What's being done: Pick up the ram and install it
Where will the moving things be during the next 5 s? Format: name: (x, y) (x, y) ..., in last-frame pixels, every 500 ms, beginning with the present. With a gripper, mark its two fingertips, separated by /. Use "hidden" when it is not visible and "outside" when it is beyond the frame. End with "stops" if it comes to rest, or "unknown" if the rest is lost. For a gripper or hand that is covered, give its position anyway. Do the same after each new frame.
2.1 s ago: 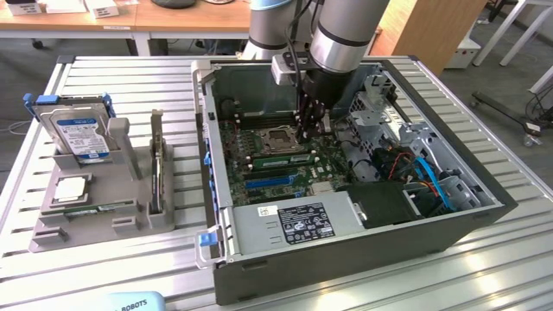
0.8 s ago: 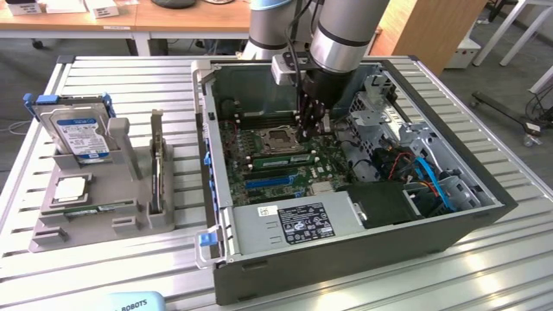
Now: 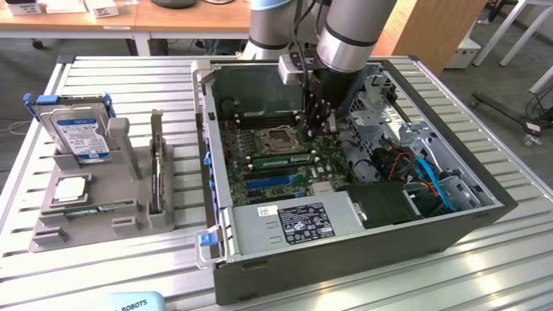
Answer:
gripper: (307, 139)/(307, 139) (312, 139)/(312, 139) (316, 138)/(316, 138) (317, 138)/(317, 138) (317, 139)/(317, 139) (316, 142)/(316, 142) (315, 144)/(315, 144) (315, 146)/(315, 146) stops

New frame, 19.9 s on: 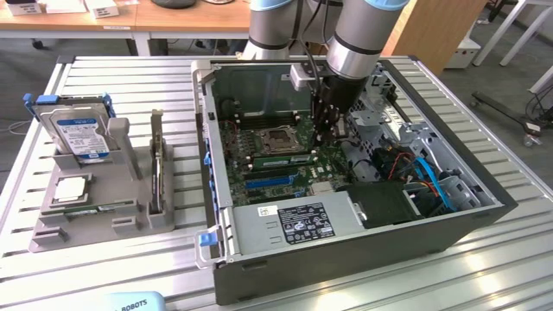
gripper: (316, 144)/(316, 144) (315, 144)/(315, 144) (313, 144)/(313, 144) (306, 145)/(306, 145) (298, 146)/(298, 146) (289, 146)/(289, 147) (282, 147)/(282, 147) (276, 148)/(276, 148) stops

